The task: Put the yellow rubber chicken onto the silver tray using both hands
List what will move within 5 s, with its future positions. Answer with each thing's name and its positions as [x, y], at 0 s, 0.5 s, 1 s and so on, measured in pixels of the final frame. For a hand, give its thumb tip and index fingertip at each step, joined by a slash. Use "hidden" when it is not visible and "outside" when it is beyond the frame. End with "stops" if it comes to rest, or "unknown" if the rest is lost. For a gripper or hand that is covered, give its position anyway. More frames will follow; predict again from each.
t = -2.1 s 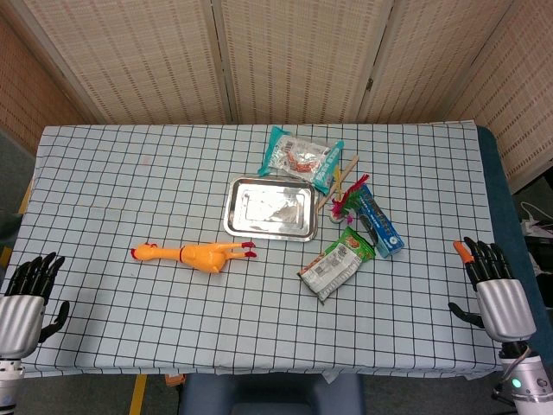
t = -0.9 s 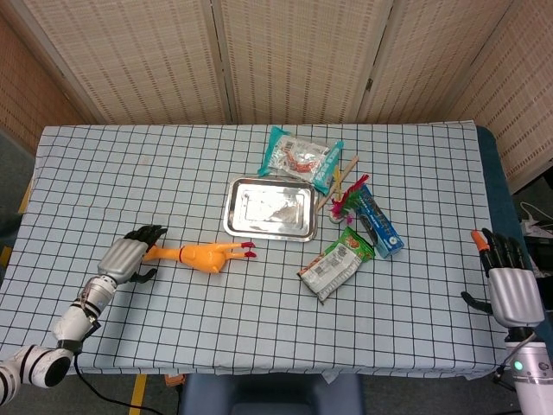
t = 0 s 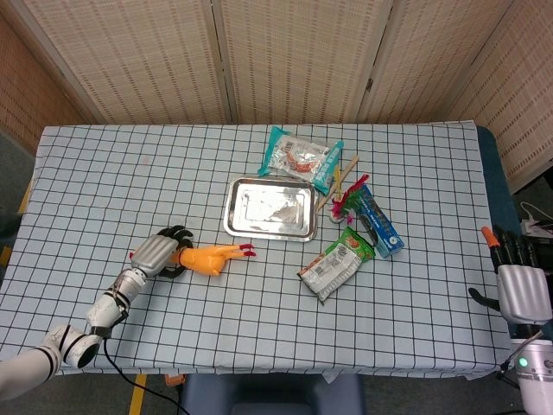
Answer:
yellow rubber chicken: [196, 258] [200, 249] [210, 249] [215, 248] [215, 246] [218, 251] [219, 255] [219, 256] [218, 256] [218, 254] [217, 251]
left hand: [183, 267]/[191, 243] [188, 258]/[195, 239] [199, 258]/[206, 238] [204, 257]/[211, 236] stops
right hand: [470, 290]/[484, 228] [464, 290]/[479, 227] [397, 277]/[391, 213] [326, 272]/[309, 210] [274, 272]/[254, 214] [258, 267]/[243, 209] [251, 272]/[233, 215] [245, 275]/[231, 234] [242, 272]/[230, 242] [245, 268]/[233, 240] [249, 264]/[235, 220]

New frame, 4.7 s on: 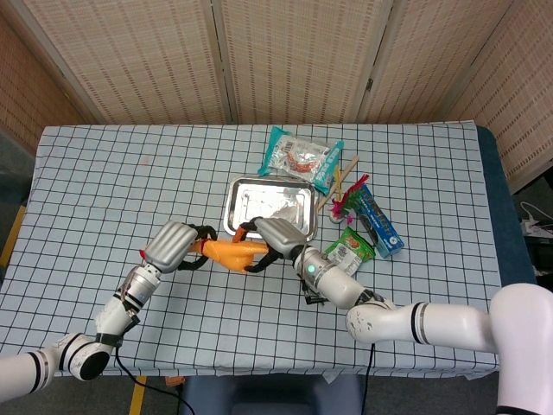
yellow rubber chicken: [218, 253] [216, 249] [219, 253] [218, 248] [213, 245] [217, 218] [228, 204] [257, 205] [264, 204] [269, 204] [269, 204]
left hand: [206, 256]/[215, 238] [206, 255]/[213, 235] [209, 255]/[217, 237] [208, 252]/[216, 233] [201, 249]/[209, 230] [205, 223]/[210, 204] [217, 208]/[220, 190] [247, 213]/[249, 192] [257, 213]/[260, 182] [257, 214]/[263, 175] [191, 238]/[194, 195]
right hand: [246, 268]/[235, 240] [251, 262]/[235, 207] [247, 269]/[236, 241] [247, 262]/[236, 235] [260, 261]/[241, 205] [324, 230]/[315, 168] [350, 217]/[345, 157] [362, 205]/[361, 144] [377, 206]/[376, 143] [390, 213]/[388, 147] [423, 249]/[424, 183]

